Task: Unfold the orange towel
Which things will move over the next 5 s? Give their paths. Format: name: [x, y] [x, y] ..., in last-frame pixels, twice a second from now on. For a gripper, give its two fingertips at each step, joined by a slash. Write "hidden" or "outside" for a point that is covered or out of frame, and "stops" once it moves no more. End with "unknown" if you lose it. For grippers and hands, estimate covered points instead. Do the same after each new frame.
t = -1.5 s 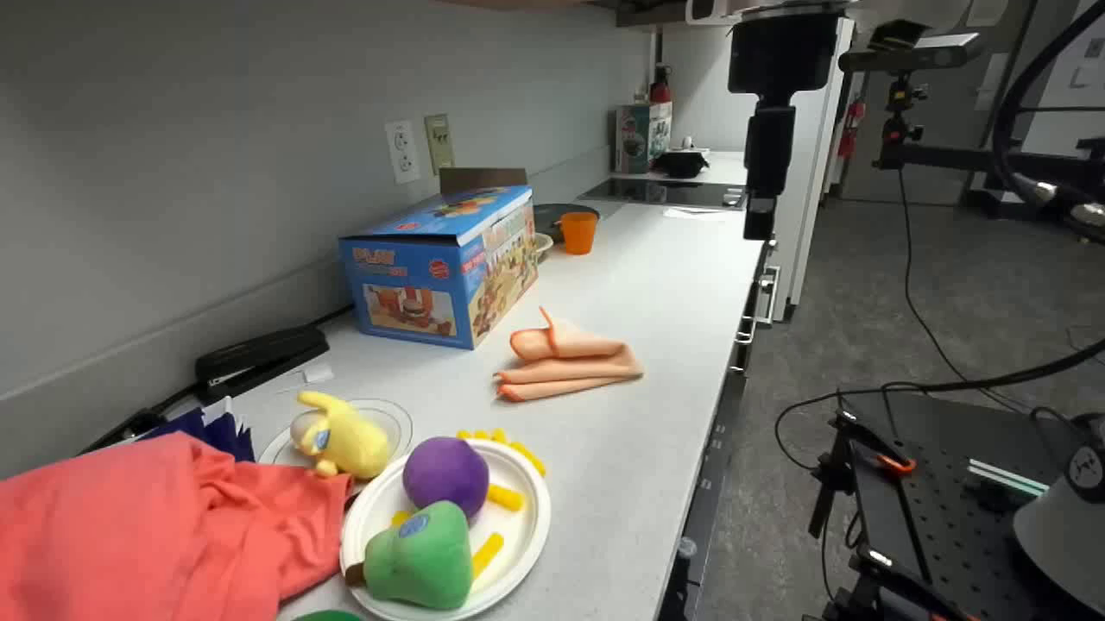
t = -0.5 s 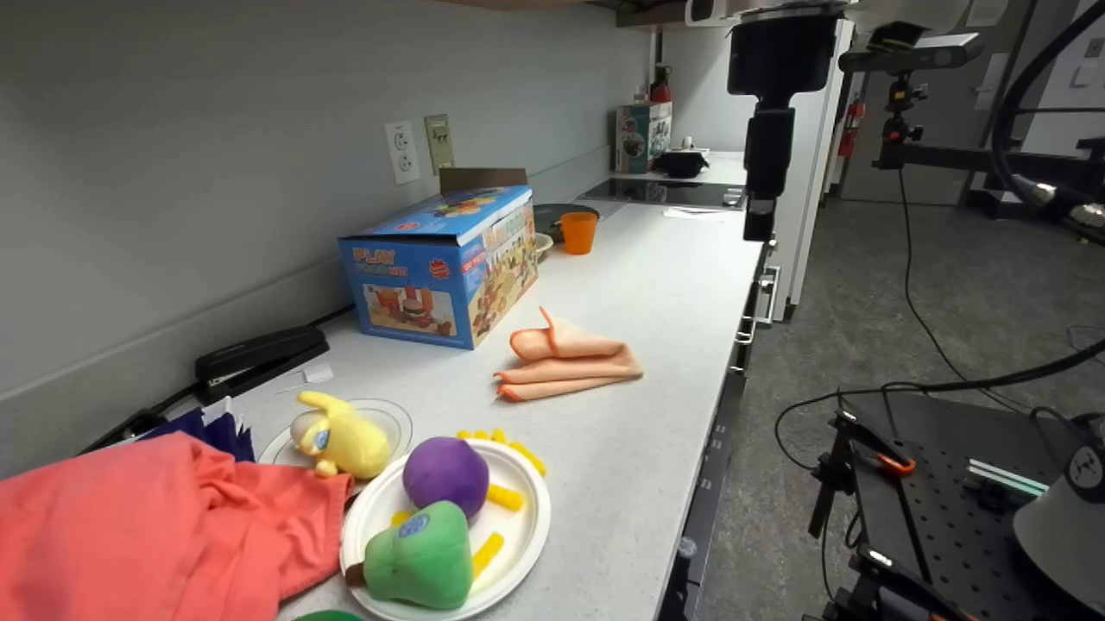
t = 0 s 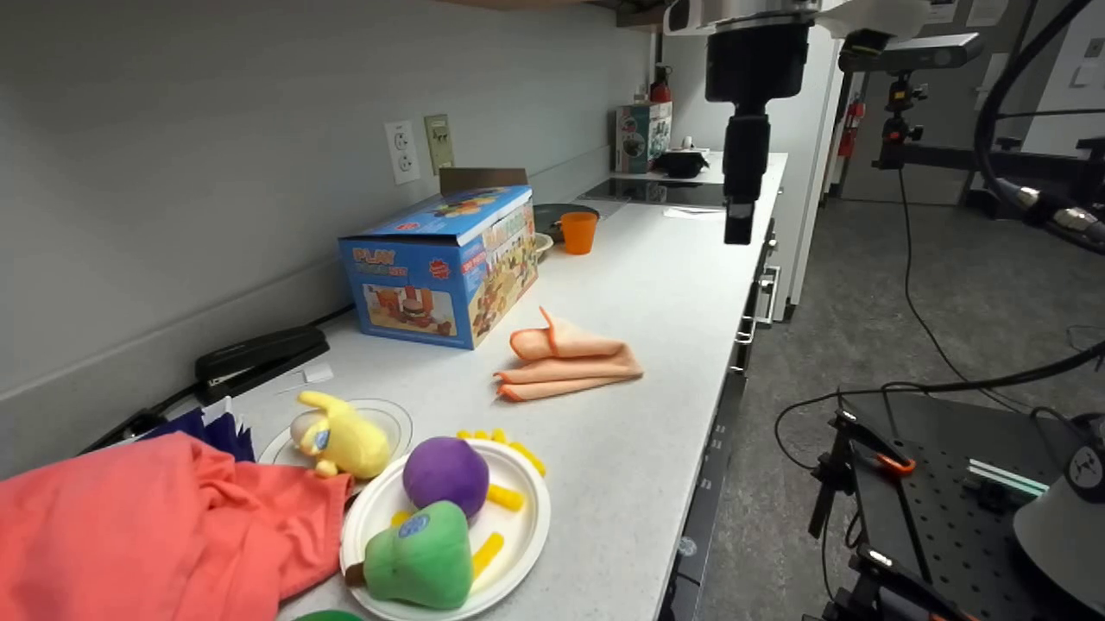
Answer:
gripper: [740, 215]/[738, 241] [719, 221]/[713, 248] [651, 245]/[636, 274] [601, 276]/[578, 313] [585, 284]/[560, 326] [580, 301]/[558, 344] [575, 308]/[554, 353] [573, 297]/[554, 344] [575, 282]/[557, 334] [623, 279]/[606, 331] [626, 259]/[607, 308]

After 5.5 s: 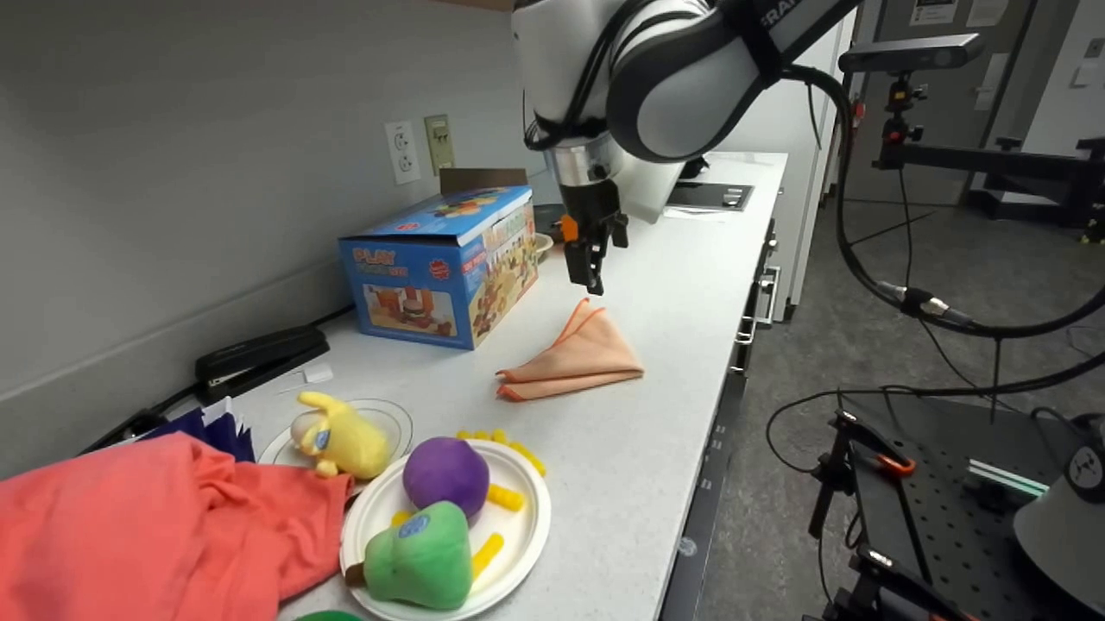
orange towel: [577, 355] [577, 355] [577, 355] [577, 355] [577, 355] [577, 355] [577, 355] [577, 353] [578, 350] [586, 353] [603, 347]
gripper: [618, 245]/[596, 289] [611, 245]/[589, 287] [609, 250]/[587, 292] [580, 277]/[555, 318] [543, 303]/[510, 340] [530, 330]/[494, 366] [527, 352]/[503, 376] [517, 361]/[515, 362] [534, 301]/[533, 301] [616, 291]/[615, 292] [685, 281]/[684, 282]

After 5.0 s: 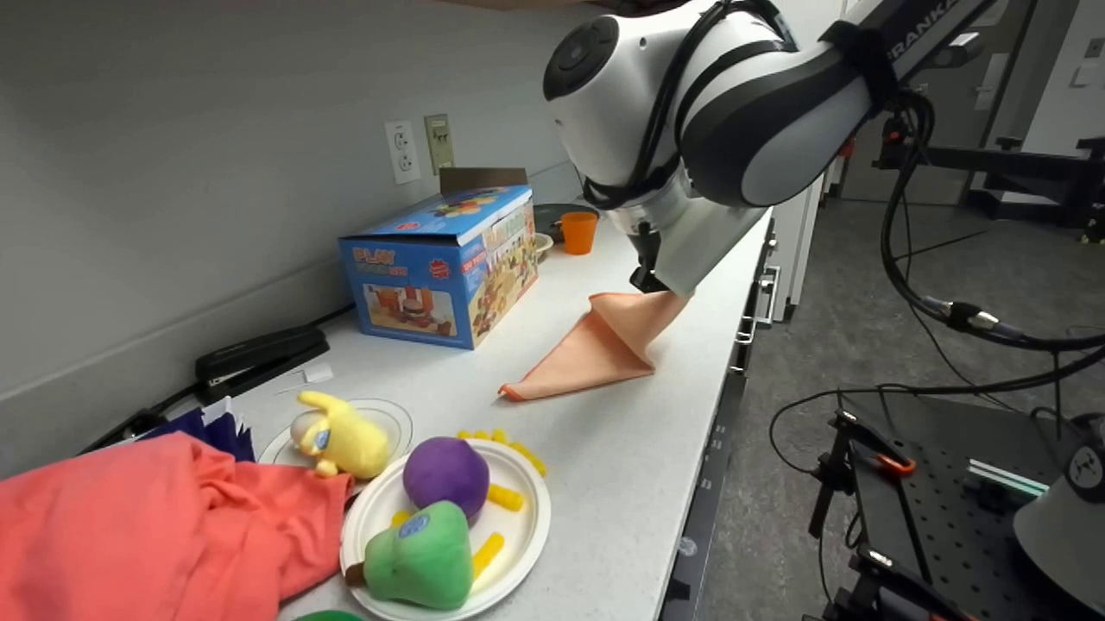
orange towel: [603, 347] [615, 348] [627, 350] [627, 350] [627, 350] [626, 350] [626, 350] [622, 346] [613, 335] stops
gripper: [685, 281]/[684, 282] [726, 257]/[716, 267] [736, 240]/[697, 277] [677, 260]/[626, 292] [660, 266]/[611, 292] [654, 288]/[606, 316] [626, 326]/[578, 349] [611, 332]/[564, 352] [601, 320]/[555, 339] [596, 310]/[553, 330] [614, 291]/[574, 312]

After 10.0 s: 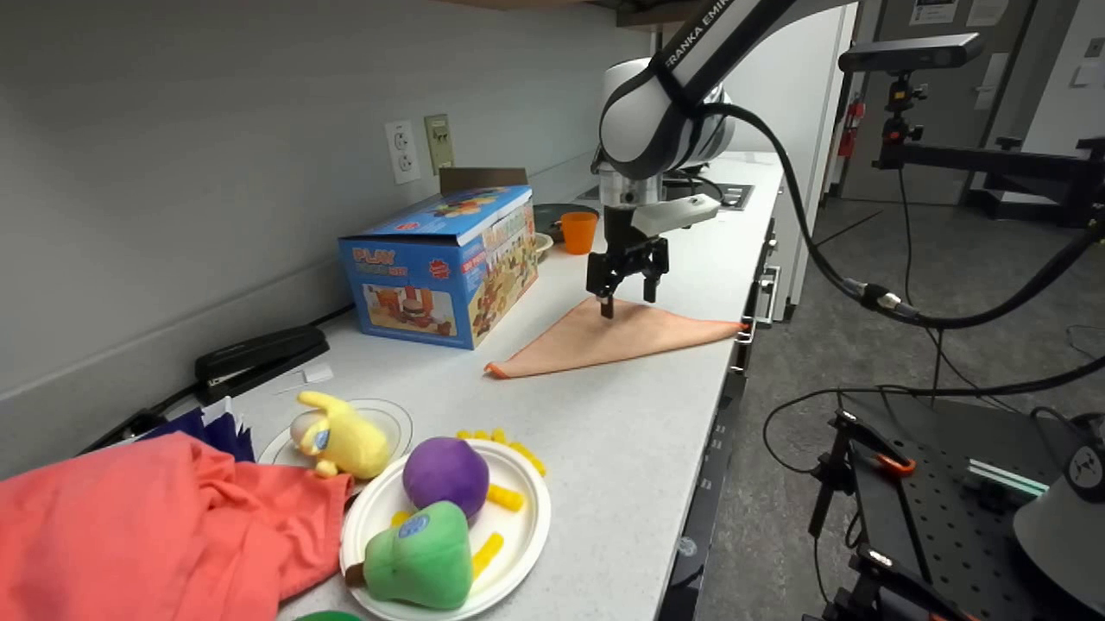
gripper: [647, 300]/[609, 316] [646, 307]/[607, 321] [668, 297]/[633, 320] [706, 292]/[672, 317] [708, 288]/[673, 310] [698, 321]/[660, 343] [697, 321]/[659, 342] [700, 315]/[663, 338] [702, 317]/[667, 339] [706, 333]/[683, 345] [697, 321]/[665, 337]

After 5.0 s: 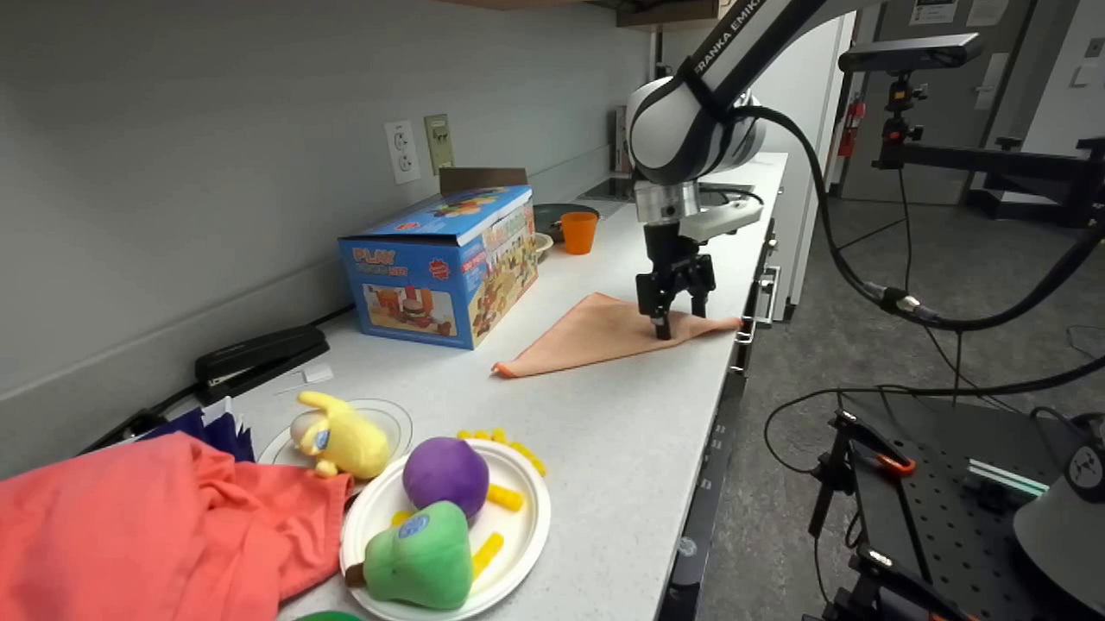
gripper: [697, 321]/[665, 337] [663, 303]/[624, 321] [637, 299]/[596, 317] [620, 311]/[591, 323] [616, 318]/[574, 334] [618, 315]/[573, 332] [612, 293]/[566, 307] [598, 291]/[556, 302] [580, 299]/[558, 305] [567, 303]/[566, 303] [570, 285]/[570, 285]

